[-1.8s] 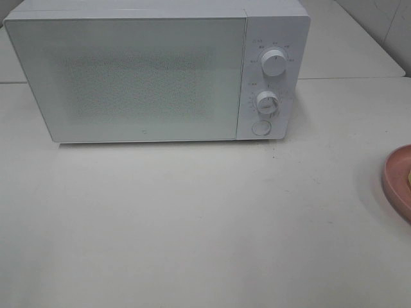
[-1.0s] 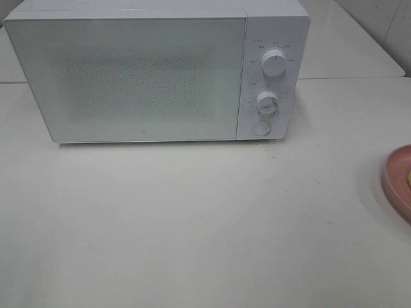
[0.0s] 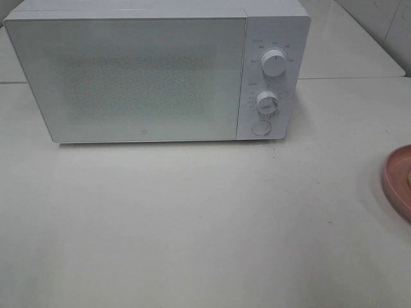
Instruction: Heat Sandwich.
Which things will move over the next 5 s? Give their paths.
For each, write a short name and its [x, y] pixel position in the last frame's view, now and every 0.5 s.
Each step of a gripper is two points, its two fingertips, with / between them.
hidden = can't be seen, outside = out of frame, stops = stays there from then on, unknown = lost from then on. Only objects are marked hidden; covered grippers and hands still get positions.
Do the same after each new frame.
black robot gripper: outside outside [405, 83]/[407, 68] [394, 99]/[395, 77] [384, 115]/[383, 87] [359, 129]/[358, 95] [336, 150]/[341, 118] [301, 175]/[311, 145] [291, 169]/[301, 145] [288, 157]/[297, 137] [305, 156]/[304, 143]

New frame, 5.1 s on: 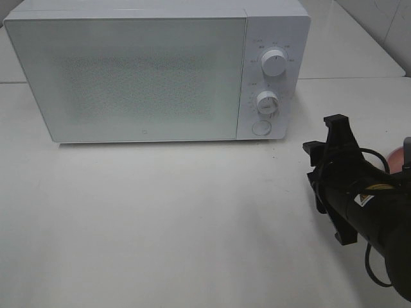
white microwave door: [135, 80] [135, 80] [135, 80] [135, 80] [135, 80] [135, 80] [135, 80] [135, 80] [125, 97] [94, 129] [70, 143]
black robot gripper: [310, 157]/[306, 145] [310, 168]/[306, 160] [298, 159]/[296, 152] [287, 151]/[285, 145] [276, 143]/[275, 138] [269, 137]/[268, 133] [263, 132]/[262, 129] [260, 131]/[259, 127] stops

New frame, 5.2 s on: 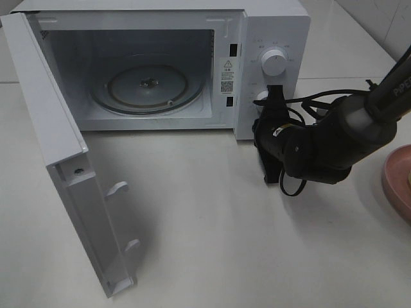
black robot gripper: [258, 130]/[258, 126] [261, 137]/[261, 133] [259, 150]/[260, 146] [274, 177]/[276, 173] [295, 208]/[298, 204] [336, 204]/[351, 199] [361, 193]/[395, 182] [371, 193]/[404, 177] [366, 199]/[400, 182] [365, 209]/[396, 192] [376, 209]/[394, 196]

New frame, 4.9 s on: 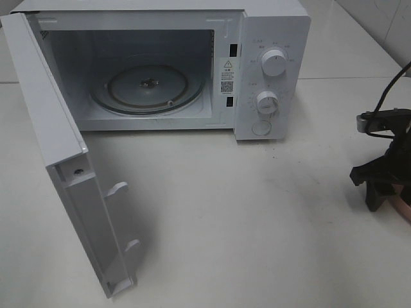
pink plate with sandwich: [408, 184] [410, 185] [410, 185] [410, 184] [409, 180] [408, 176] [386, 172] [351, 166] [316, 161] [278, 155] [248, 148]
black robot gripper: [372, 210]/[394, 196] [388, 205]/[394, 200] [398, 209]/[402, 203] [404, 208]/[408, 202] [389, 206]/[394, 199] [374, 204]/[380, 197] [353, 203]/[358, 195] [327, 202]/[331, 194] [301, 202]/[305, 193] [281, 197]/[283, 188] [269, 189]/[270, 180]

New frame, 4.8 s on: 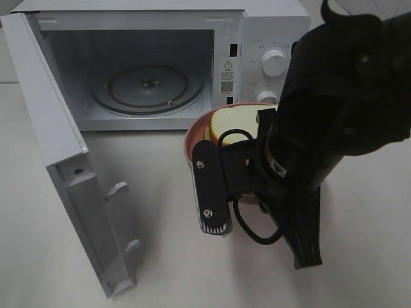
pink plate with sandwich: [256, 153] [236, 141] [207, 160] [188, 151] [173, 135] [158, 120] [147, 107] [146, 98] [150, 91] [155, 85] [154, 87]
black robot gripper: [271, 194]/[272, 185] [266, 181]/[267, 172] [250, 189]/[253, 181] [233, 178]/[236, 169] [216, 161]/[218, 152] [199, 144]/[200, 136] [183, 130]/[184, 123] [172, 122]/[174, 115] [169, 116]/[170, 109] [168, 109]/[169, 102] [165, 110]/[166, 102]

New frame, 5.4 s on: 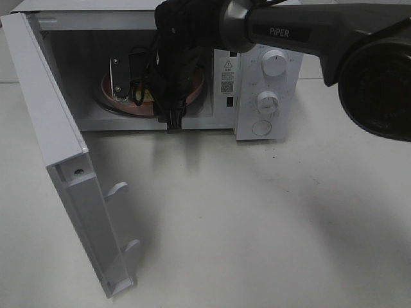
black robot gripper: [163, 111]/[163, 101] [163, 114]/[163, 98] [163, 117]/[163, 94] [167, 124]/[167, 92] [189, 145]/[191, 101] [213, 165]/[217, 119] [234, 176]/[246, 134] [259, 181]/[285, 138] [315, 195]/[352, 143] [365, 205]/[410, 156] outside

